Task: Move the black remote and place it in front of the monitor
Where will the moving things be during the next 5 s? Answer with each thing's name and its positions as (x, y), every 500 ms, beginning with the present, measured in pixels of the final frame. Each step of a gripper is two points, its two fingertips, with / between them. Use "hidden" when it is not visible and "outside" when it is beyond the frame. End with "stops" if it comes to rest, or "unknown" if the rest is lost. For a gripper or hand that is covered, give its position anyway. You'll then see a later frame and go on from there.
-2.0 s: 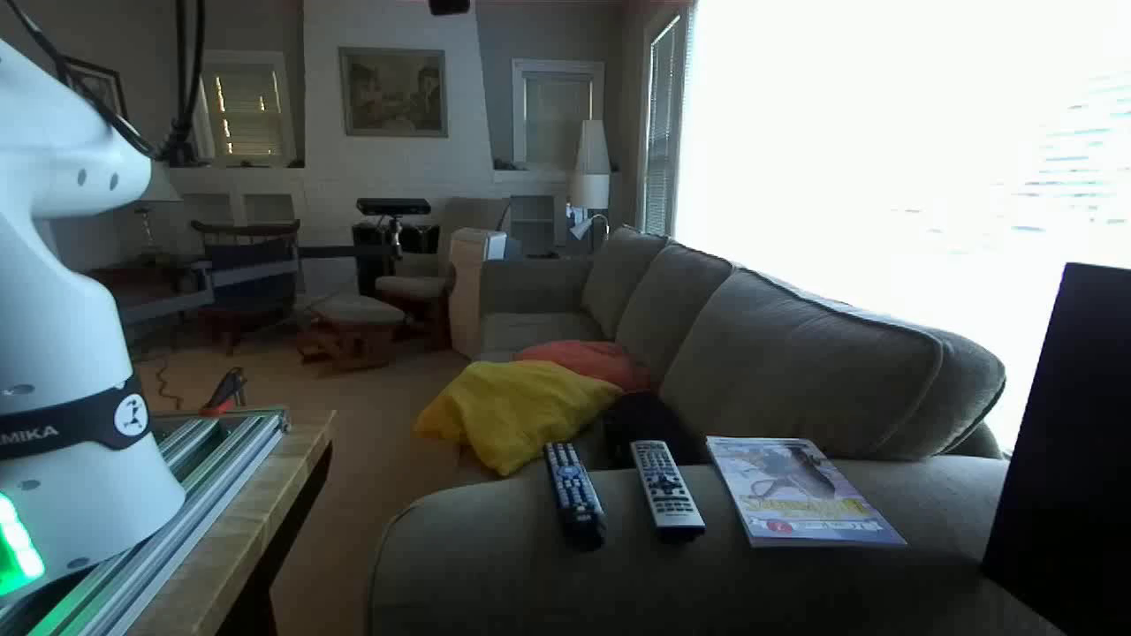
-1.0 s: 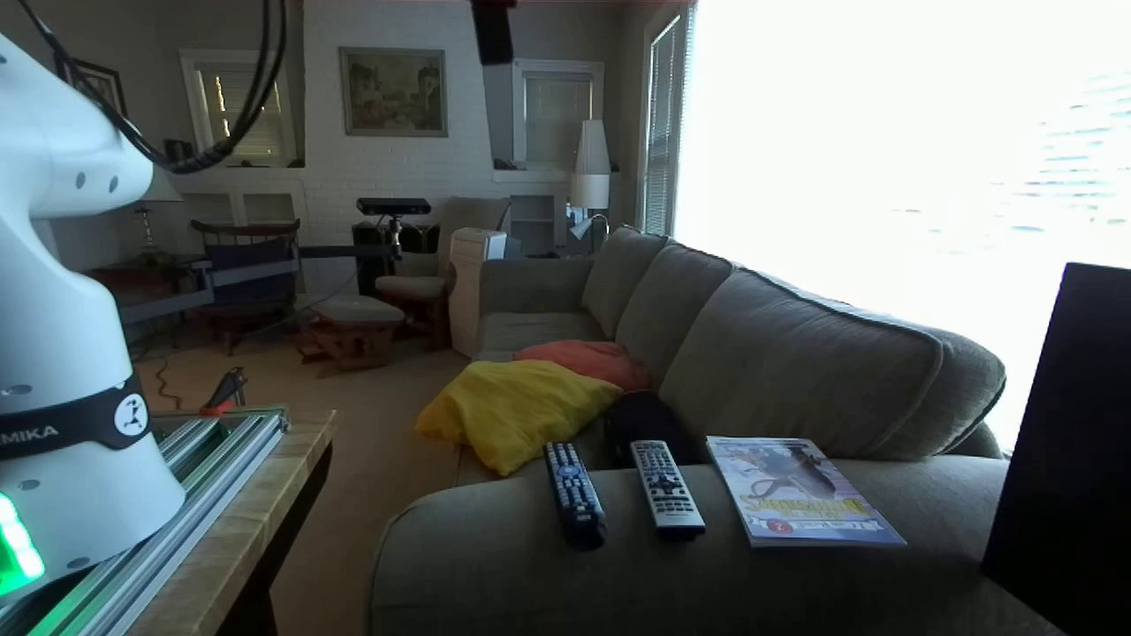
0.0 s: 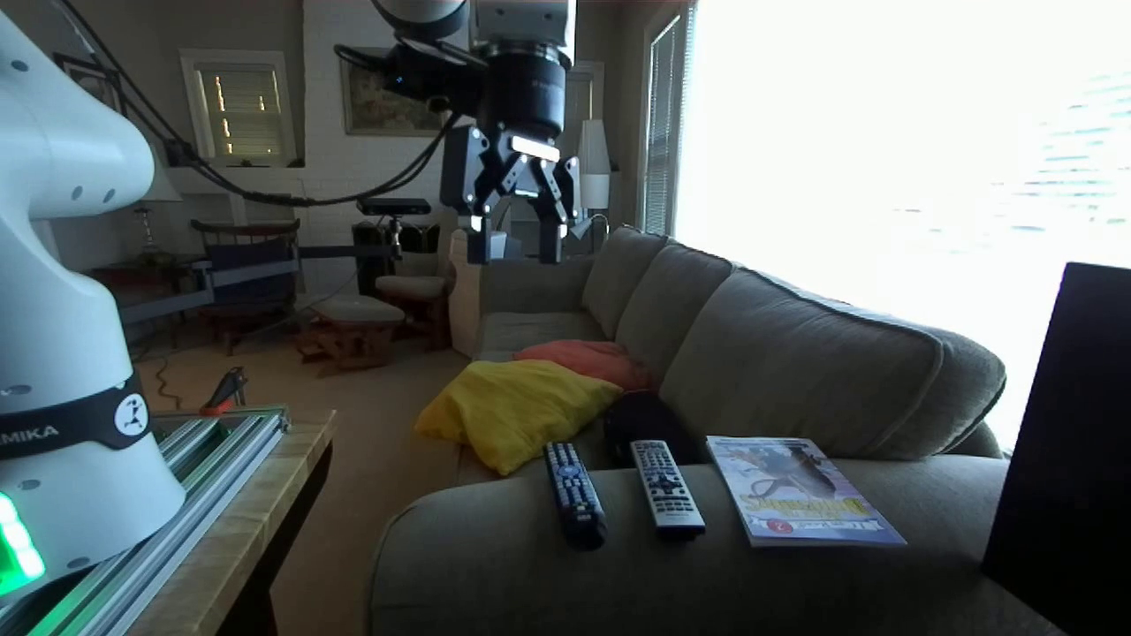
gripper: (484, 262)/(550, 263) (477, 283)/(548, 284) (456, 374)/(527, 387) (484, 425)/(550, 445) (523, 425)/(582, 439) (530, 416)/(589, 425) (512, 429)/(573, 439) (548, 440)/(608, 442) (549, 460)/(610, 461) (539, 486)/(599, 486) (550, 496)/(598, 495)

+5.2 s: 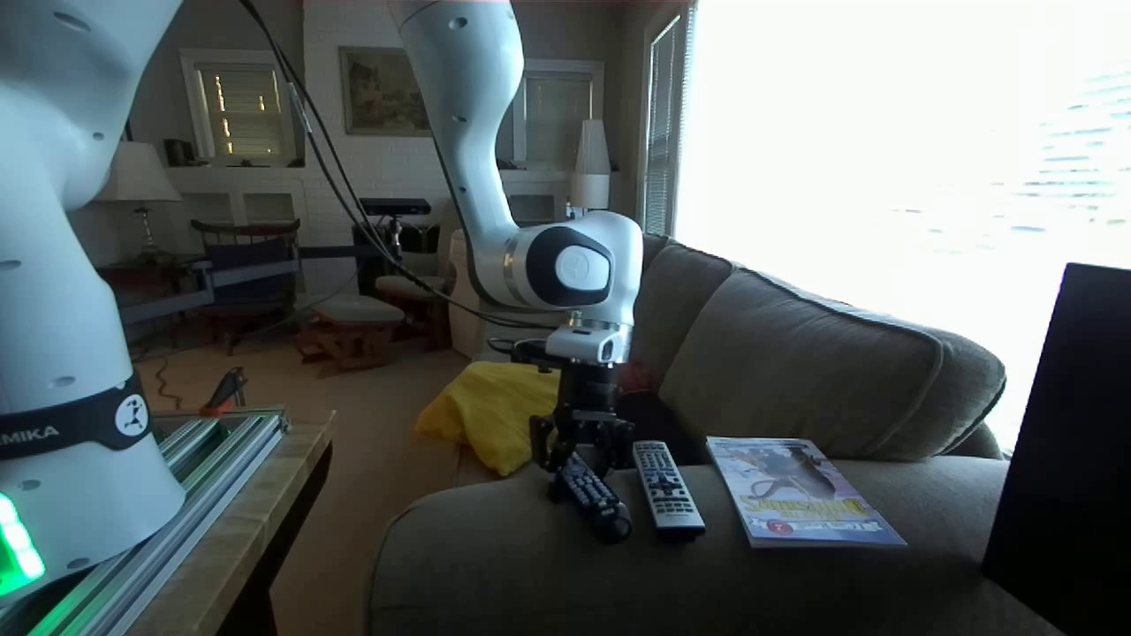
black remote: (590, 493) (592, 488) (592, 482) (619, 491) (650, 501) (682, 512) (717, 530) (774, 581) hidden hidden hidden
gripper: (556, 499)/(592, 497) (557, 499)/(587, 498) (561, 492)/(596, 492) (575, 502)/(617, 511) (600, 511)/(643, 515) (618, 514)/(655, 510) (633, 519)/(667, 511) outside/(789, 612) outside outside outside

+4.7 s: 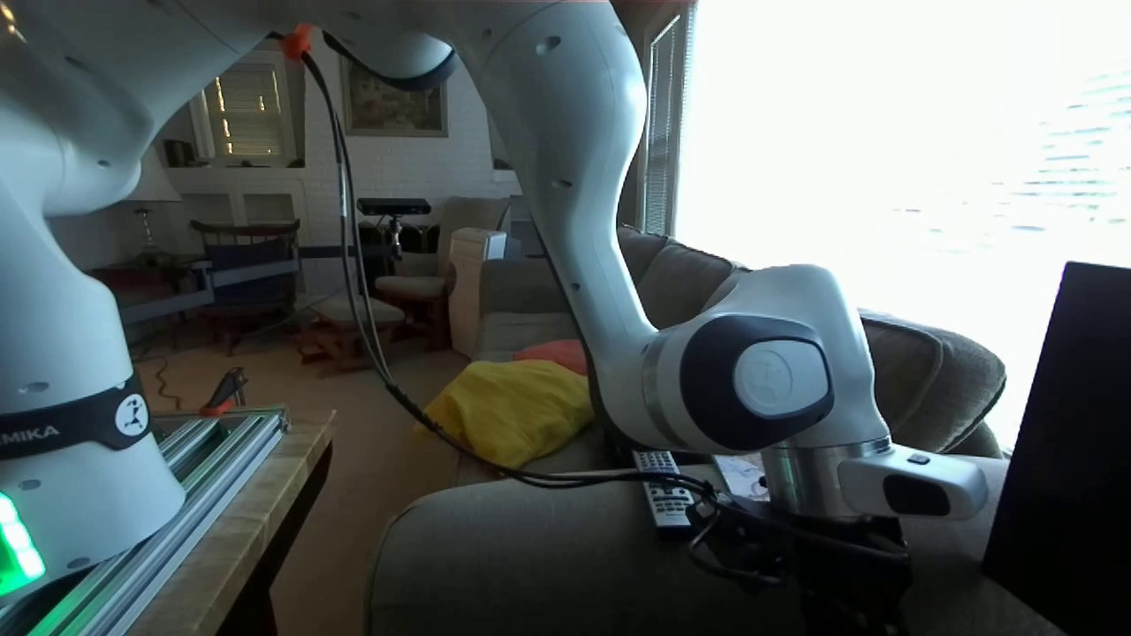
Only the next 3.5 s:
gripper: outside outside outside outside outside outside outside outside/(761, 593)

